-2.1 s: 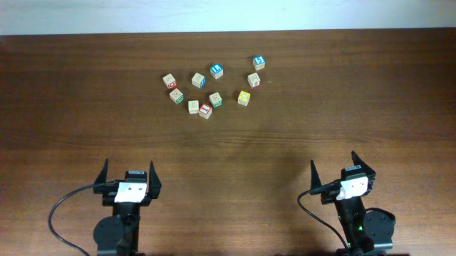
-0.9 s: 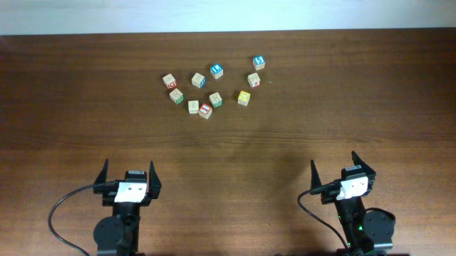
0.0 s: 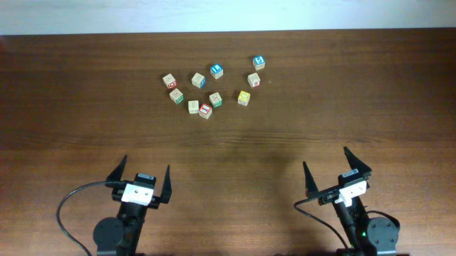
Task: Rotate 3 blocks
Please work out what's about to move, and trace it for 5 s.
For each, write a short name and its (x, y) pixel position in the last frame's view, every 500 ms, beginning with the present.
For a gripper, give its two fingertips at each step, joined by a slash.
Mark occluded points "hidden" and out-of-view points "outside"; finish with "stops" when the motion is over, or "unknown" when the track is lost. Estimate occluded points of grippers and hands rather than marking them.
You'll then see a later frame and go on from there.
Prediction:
yellow-topped wooden block: (244, 98) (244, 98) (244, 98) (244, 98) (248, 104) (253, 112) (258, 123) (259, 145) (259, 149) hidden hidden
robot's left gripper: (128, 156)/(166, 165) (136, 124)/(174, 141) (146, 82)/(178, 90) (151, 74)/(182, 81) (126, 89)/(161, 86) stops
robot's right gripper: (305, 163)/(342, 149) (309, 163)/(347, 143) (292, 103)/(321, 89) (235, 77)/(256, 75) (236, 91)/(254, 92) (244, 97)/(253, 98) (255, 122)/(264, 122) (253, 146)/(266, 145) (250, 115)/(265, 115) (250, 150)/(258, 149) (257, 160)/(265, 160)

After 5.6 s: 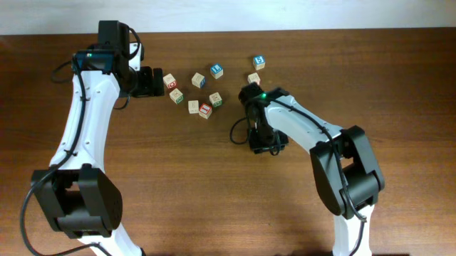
green-lettered wooden block: (215, 100) hidden hidden hidden hidden (244, 144) stops
red-topped wooden block: (205, 111) (205, 112) (204, 113) (204, 113) (204, 113) (204, 113) (204, 113) hidden hidden hidden (232, 144)
robot's right gripper: (262, 151)/(273, 149) (228, 111)/(244, 107) (207, 103)/(222, 98) (220, 114)/(229, 112) (239, 143)/(249, 142) (226, 124)/(242, 122) (194, 103)/(213, 108) (204, 110)/(217, 114) (216, 134)/(227, 134) (216, 138)/(232, 133) (227, 139)/(234, 137)

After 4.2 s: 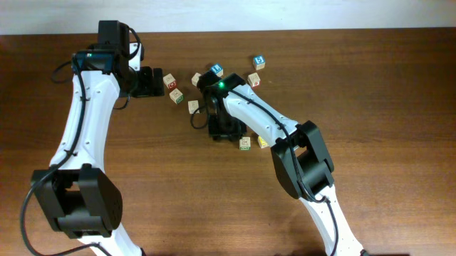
yellow-topped wooden block: (264, 141) (264, 141) (264, 141) (264, 141) (264, 141) (264, 141) (261, 141) (255, 142) (249, 143) stops
robot's left gripper: (126, 92)/(161, 88) (126, 92)/(161, 88) (126, 92)/(161, 88) (126, 92)/(161, 88) (126, 92)/(161, 88) (136, 92)/(169, 87) (175, 105)/(187, 101) (188, 109)/(199, 106) (189, 111)/(201, 108) (155, 100)/(170, 95) (150, 102)/(166, 96)
robot's right gripper: (221, 140)/(232, 139) (220, 132)/(230, 128) (229, 149)/(238, 147) (222, 144)/(238, 141) (274, 119)/(318, 110) (297, 135)/(326, 138) (275, 131)/(284, 132) (269, 142)/(275, 143) (255, 146)/(260, 147) (244, 118)/(251, 118) (235, 131)/(243, 130)

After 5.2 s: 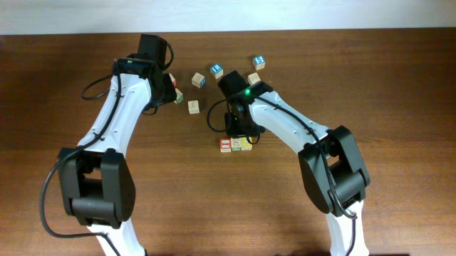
robot's left gripper: (150, 102)/(166, 96) (150, 102)/(166, 96) (153, 103)/(168, 97) (154, 103)/(169, 97) (154, 103)/(169, 97) (154, 103)/(170, 97) (154, 103)/(170, 97) (160, 115)/(170, 111) (181, 113)/(181, 113) (201, 128)/(201, 128) (216, 131)/(216, 131)
robot's right gripper: (237, 133)/(244, 133) (239, 135)/(246, 134) (243, 137)/(253, 136) (234, 159)/(244, 158) (236, 156)/(245, 155) (229, 160)/(236, 159) (227, 153)/(234, 152) (239, 125)/(255, 124) (264, 134)/(278, 135) (260, 143)/(268, 144) (253, 144)/(258, 144)

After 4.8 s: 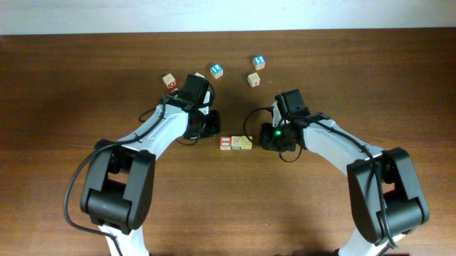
yellow-topped wooden block: (247, 143) (245, 143) (246, 144) (245, 144) (245, 144) (246, 145) (247, 146) (250, 145) (247, 143) (257, 147) (267, 151)
green-lettered wooden block: (236, 143) (234, 143) (236, 144) (235, 145) (235, 145) (236, 145) (237, 145) (239, 146) (237, 145) (241, 146) (245, 148)
robot's left gripper: (214, 131)/(214, 131) (216, 132)/(216, 132) (220, 137)/(220, 137) (218, 143)/(218, 143) (218, 145)/(218, 145) (220, 144)/(220, 144) (221, 142)/(221, 142) (223, 143)/(223, 143) (222, 145)/(222, 145) (220, 144)/(220, 144) (224, 145)/(224, 145)
robot's right gripper: (259, 142)/(264, 143) (252, 144)/(257, 145) (253, 145)/(258, 145) (253, 145)/(257, 146) (252, 145)/(257, 146) (253, 147)/(258, 147) (254, 149)/(258, 150) (258, 146)/(258, 146) (255, 144)/(255, 144) (252, 141)/(252, 141) (247, 144)/(247, 144)

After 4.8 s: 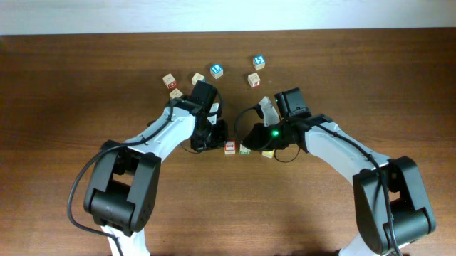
yellow-topped wooden block: (268, 151) (266, 151) (263, 152) (254, 156) (252, 156) (252, 156) (252, 156) (248, 153) (242, 149) stops
green-lettered wooden block: (245, 148) (245, 148) (245, 148) (243, 147) (242, 147) (242, 145) (245, 142) (245, 140) (244, 138) stops
robot's right gripper: (244, 143)/(245, 143) (280, 148)/(280, 148) (271, 148)/(271, 148) (253, 146)/(253, 146) (248, 142)/(248, 142) (247, 140)/(247, 140) (259, 152)/(260, 152) (251, 148)/(251, 148) (246, 143)/(246, 143) (243, 144)/(247, 145) (242, 130)/(248, 130)

